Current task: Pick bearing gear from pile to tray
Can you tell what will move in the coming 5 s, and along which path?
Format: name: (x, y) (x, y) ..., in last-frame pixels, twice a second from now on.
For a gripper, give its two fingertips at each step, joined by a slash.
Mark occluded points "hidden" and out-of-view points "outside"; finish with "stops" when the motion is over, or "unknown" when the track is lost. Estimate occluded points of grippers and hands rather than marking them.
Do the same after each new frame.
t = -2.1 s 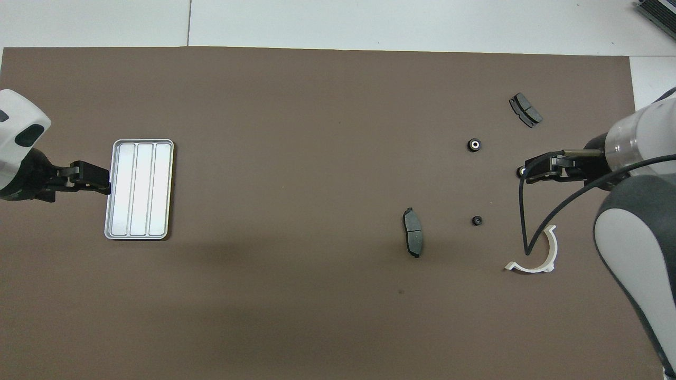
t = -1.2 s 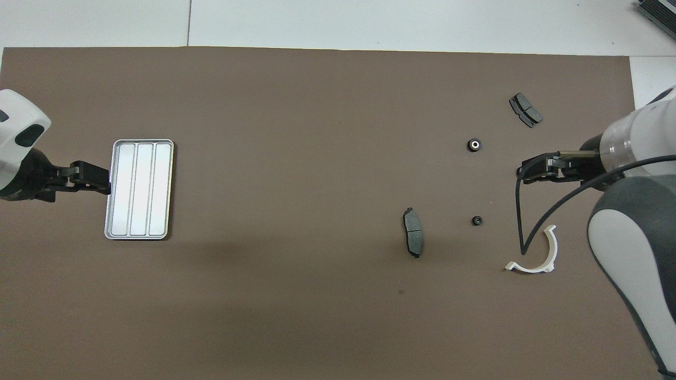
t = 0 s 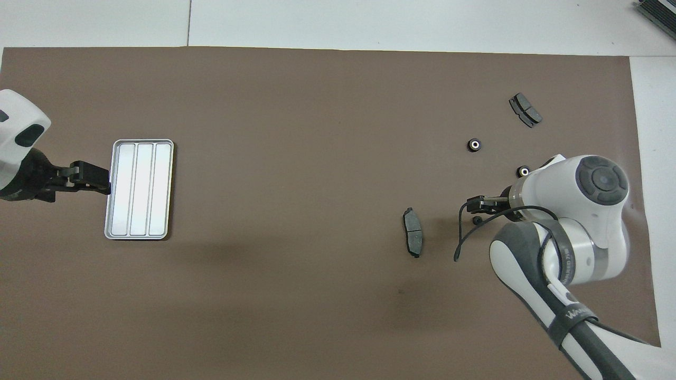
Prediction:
small black gear: (476, 221) (476, 221) (476, 221) hidden hidden hidden hidden hidden hidden (307, 197) (307, 197)
robot's left gripper: (102, 187)/(49, 195) (102, 187)/(49, 195) (102, 187)/(49, 195) (102, 187)/(49, 195) (102, 187)/(49, 195) (102, 187)/(49, 195) (103, 187)/(50, 194) (115, 183)/(62, 189) (162, 170)/(111, 173) (225, 147)/(180, 157) (289, 142)/(248, 150)
robot's right gripper: (512, 211)/(475, 208) (490, 216)/(462, 215) (483, 219)/(465, 219) (479, 216)/(470, 215) (461, 198)/(452, 198) (403, 183)/(394, 181) (337, 187)/(328, 184) (313, 190)/(304, 186) (314, 202)/(298, 197) (350, 182)/(315, 171) (437, 164)/(399, 157)

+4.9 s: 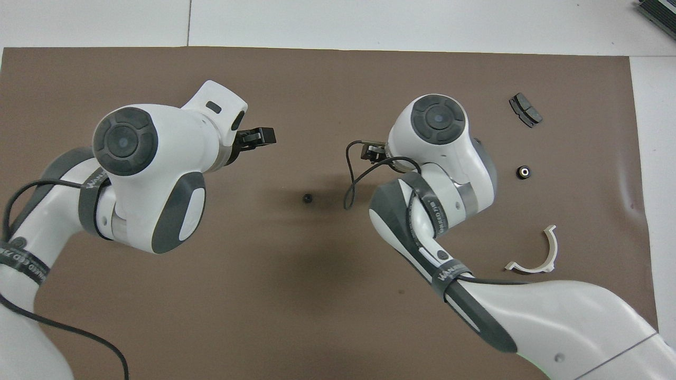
small black gear: (307, 197) (307, 197) hidden hidden hidden hidden hidden hidden (158, 152) (122, 175) (125, 183)
robot's left gripper: (266, 136)/(224, 145) (326, 166)/(288, 170) (326, 185)/(290, 187) (321, 187)/(295, 188) (317, 189)/(297, 189) (313, 192)/(300, 192) (311, 191)/(302, 191) (257, 147)/(247, 148) (152, 144)/(142, 145) (120, 172)/(110, 171) (128, 178)/(113, 176)
robot's right gripper: (416, 167)/(378, 159) (485, 153)/(446, 150) (532, 154)/(496, 153) (537, 167)/(502, 167) (538, 170)/(508, 171) (530, 171)/(517, 172) (509, 161)/(495, 161) (443, 157)/(430, 155) (357, 174)/(343, 170) (327, 178)/(314, 174) (322, 190)/(309, 187)

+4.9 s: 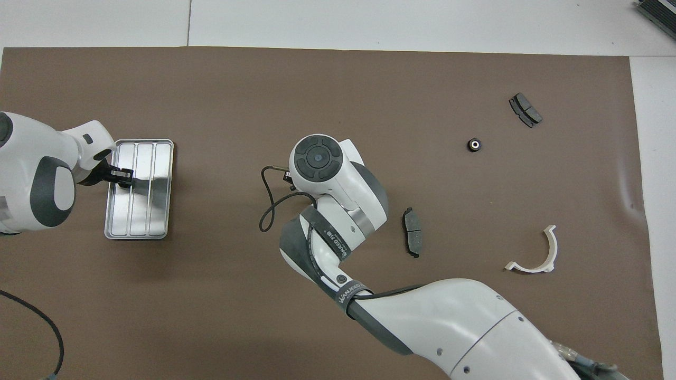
black bearing gear with silver centre: hidden (317, 190) (317, 190) (317, 190) hidden hidden hidden hidden hidden hidden (144, 159)
robot's left gripper: (126, 178)/(115, 177) (129, 162)/(100, 158) (222, 144)/(194, 149) (317, 171)/(289, 174) (327, 184)/(302, 184) (330, 187)/(307, 186) (328, 188)/(310, 187) (326, 187)/(312, 187) (312, 175)/(299, 176) (221, 137)/(207, 139) (149, 153)/(135, 152)
robot's right gripper: (322, 189)/(309, 185) (340, 186)/(306, 175) (395, 149)/(360, 137) (458, 125)/(421, 118) (493, 125)/(457, 121) (481, 140)/(449, 137) (480, 143)/(451, 140) (471, 145)/(459, 144) (469, 142)/(456, 141) (424, 140)/(411, 138) (358, 159)/(345, 155)

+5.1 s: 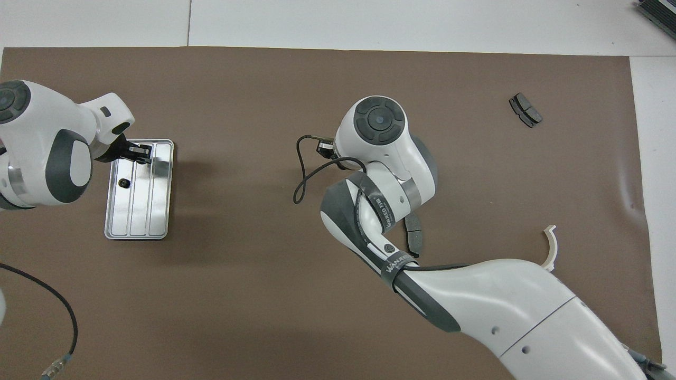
robot's left gripper: (145, 156)/(131, 155) (153, 156)/(135, 154) (175, 143)/(149, 143) (251, 133)/(225, 138) (319, 160)/(294, 162) (330, 172)/(308, 171) (337, 182)/(316, 180) (335, 184)/(317, 182) (331, 184)/(318, 182) (318, 173)/(304, 173) (226, 140)/(213, 141)
robot's right gripper: (350, 163)/(337, 159) (329, 179)/(316, 175) (331, 183)/(316, 179) (375, 154)/(338, 143) (449, 143)/(408, 134) (516, 131)/(470, 124) (576, 140)/(523, 136) (601, 142)/(546, 142) (609, 142)/(553, 141) (630, 168)/(572, 165) (625, 179)/(567, 176)

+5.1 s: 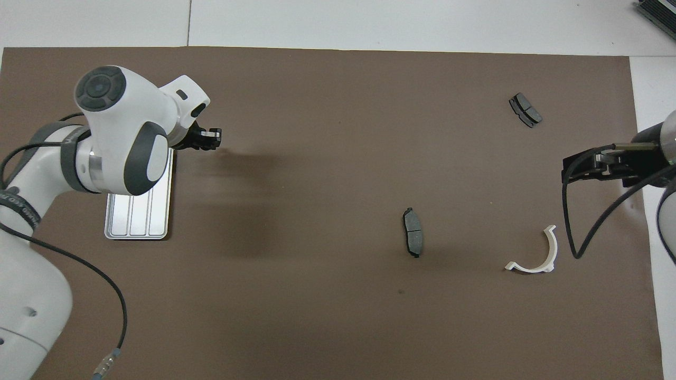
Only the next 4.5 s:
black bearing gear with silver centre: hidden (136, 180) (144, 203) stops
robot's left gripper: (210, 142)/(196, 142) (136, 177)/(123, 174) (144, 202)/(130, 197) (139, 181)/(102, 170) (115, 175)/(67, 172) (94, 176)/(38, 172) (132, 178)/(76, 174) (120, 175)/(64, 173) (104, 167)/(47, 166) (104, 164)/(47, 163)

